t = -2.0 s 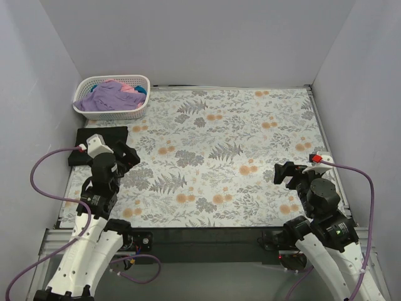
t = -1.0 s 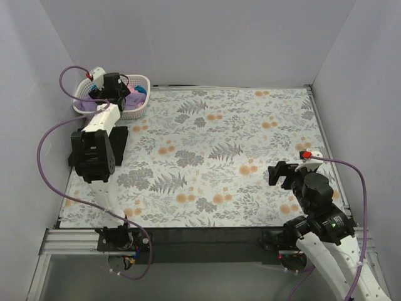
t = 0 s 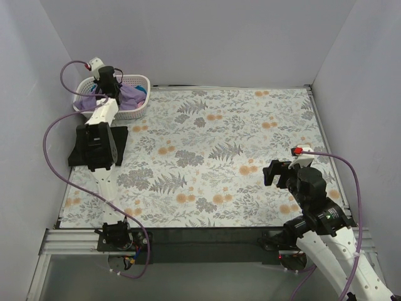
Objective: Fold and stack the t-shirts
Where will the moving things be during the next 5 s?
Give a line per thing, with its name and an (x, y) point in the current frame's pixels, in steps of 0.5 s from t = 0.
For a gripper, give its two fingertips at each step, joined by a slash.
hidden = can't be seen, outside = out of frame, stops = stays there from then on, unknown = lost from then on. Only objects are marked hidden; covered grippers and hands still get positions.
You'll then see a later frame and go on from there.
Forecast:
purple t-shirt: (112, 97) (173, 69) (228, 90) (211, 147) (207, 162) (209, 162) (213, 163) (207, 157) (204, 156) (205, 155) (208, 152)
robot's left gripper: (110, 84)/(112, 83) (170, 38)/(173, 38) (177, 72)/(186, 70) (148, 148)/(164, 142) (150, 167)/(166, 163) (155, 175)/(171, 170) (162, 161)/(163, 161) (167, 96)/(178, 94) (147, 139)/(164, 134) (161, 172)/(172, 170) (161, 176)/(171, 174)
robot's right gripper: (264, 168)/(285, 167) (264, 167)/(285, 166) (264, 168)/(285, 166) (251, 172)/(268, 169) (222, 192)/(234, 185) (207, 202)/(218, 192) (214, 200)/(214, 200) (193, 221)/(197, 212) (233, 180)/(244, 173) (240, 185)/(250, 180) (250, 162)/(250, 162)

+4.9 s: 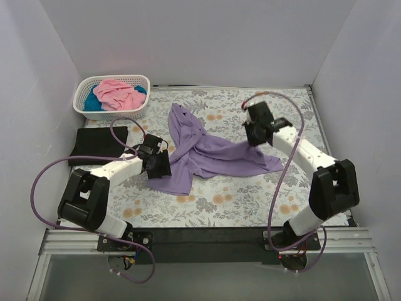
purple t-shirt: (206, 154) (219, 147) (219, 147) (219, 147) (209, 144) (206, 143) (206, 143) (206, 143) (206, 143) (206, 143) (210, 144)
robot's right gripper: (253, 143)/(253, 143) (258, 119)/(267, 118) (273, 159)/(284, 162) (276, 168)/(284, 172) (276, 123)/(276, 123) (261, 116)/(268, 119) (243, 119)/(251, 120) (236, 117)/(241, 117) (233, 119)/(237, 119) (238, 119)/(238, 119) (259, 132)/(259, 132)

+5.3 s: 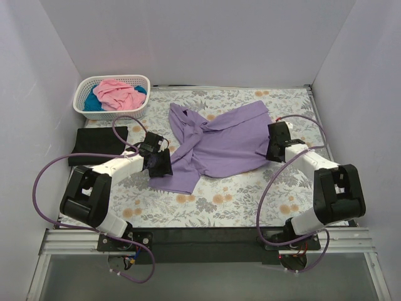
purple t-shirt: (216, 145) (219, 147) (219, 147) (219, 147) (231, 152) stops
robot's left gripper: (164, 176)/(173, 174) (164, 176)/(173, 174) (164, 176)/(173, 174) (165, 176)/(174, 174) (165, 176)/(174, 174) (165, 176)/(174, 174) (153, 171)/(164, 168) (151, 179)/(162, 176) (155, 177)/(166, 175) stops
robot's right gripper: (273, 158)/(273, 158) (275, 166)/(282, 168) (259, 155)/(267, 156) (259, 159)/(264, 159) (290, 159)/(290, 159) (306, 167)/(312, 170) (263, 161)/(270, 163) (253, 165)/(259, 165) (221, 147)/(228, 147) (200, 142)/(207, 143) (190, 134)/(190, 134)

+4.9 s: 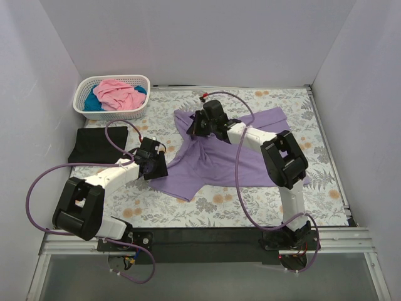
purple t-shirt: (234, 153) (232, 150) (232, 149) (231, 148) (226, 145) (225, 144) (225, 144) (225, 143) (226, 141) stops
robot's left gripper: (157, 176)/(166, 174) (158, 177)/(166, 175) (169, 165)/(174, 164) (176, 162)/(179, 161) (167, 149)/(170, 147) (150, 146)/(159, 142) (141, 164)/(155, 158) (136, 165)/(156, 156) (136, 164)/(154, 156) (146, 167)/(159, 162) (149, 171)/(159, 168)
robot's right gripper: (187, 132)/(187, 132) (161, 132)/(166, 131) (240, 140)/(248, 139) (258, 152)/(268, 153) (256, 128)/(265, 129) (269, 113)/(290, 116) (267, 159)/(285, 163) (266, 163)/(281, 166) (276, 144)/(290, 147) (277, 147)/(293, 151) (276, 154)/(292, 158)

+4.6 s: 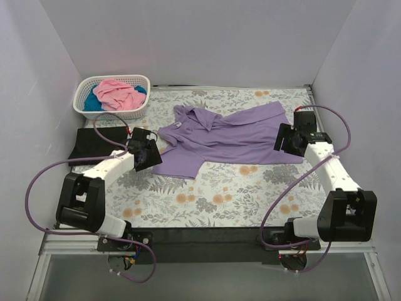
purple t-shirt: (226, 138) (226, 138) (226, 138) (226, 139) (226, 139) (226, 140) (217, 119) (218, 101) (218, 149) (219, 181) (220, 178)
robot's left gripper: (147, 167)/(159, 162) (149, 171)/(159, 168) (154, 169)/(155, 168) (154, 169)/(155, 168) (154, 169)/(155, 168) (154, 169)/(155, 169) (145, 121)/(146, 121) (102, 62)/(104, 61) outside (134, 88)/(135, 87) (153, 115)/(154, 115)
robot's right gripper: (277, 148)/(293, 152) (276, 154)/(292, 158) (282, 155)/(298, 159) (292, 163)/(304, 168) (294, 162)/(303, 167) (298, 163)/(299, 164) (304, 135)/(304, 135) (340, 85)/(340, 85) (362, 86)/(362, 86) (305, 109)/(305, 109) (289, 132)/(289, 132)

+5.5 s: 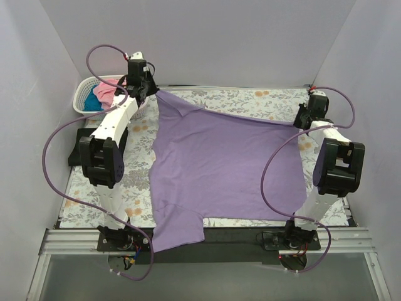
purple t-shirt: (222, 171) (226, 167) (226, 169) (226, 169) (227, 169) (230, 171) (231, 172) (231, 172) (227, 172) (223, 172) (222, 172)
robot's left gripper: (153, 88)/(154, 87) (165, 90)/(167, 90) (160, 99)/(173, 94) (151, 137)/(157, 135) (152, 153)/(157, 151) (157, 153)/(161, 151) (160, 150)/(162, 149) (157, 148)/(159, 148) (149, 151)/(151, 150) (145, 147)/(154, 144) (154, 165)/(166, 161)
robot's right gripper: (299, 122)/(299, 122) (302, 121)/(302, 121) (287, 113)/(297, 116) (191, 178)/(194, 174) (194, 209)/(196, 206) (208, 216)/(209, 213) (191, 208)/(192, 205) (175, 223)/(176, 219) (169, 232)/(168, 229) (168, 223)/(168, 216) (239, 178)/(247, 175)

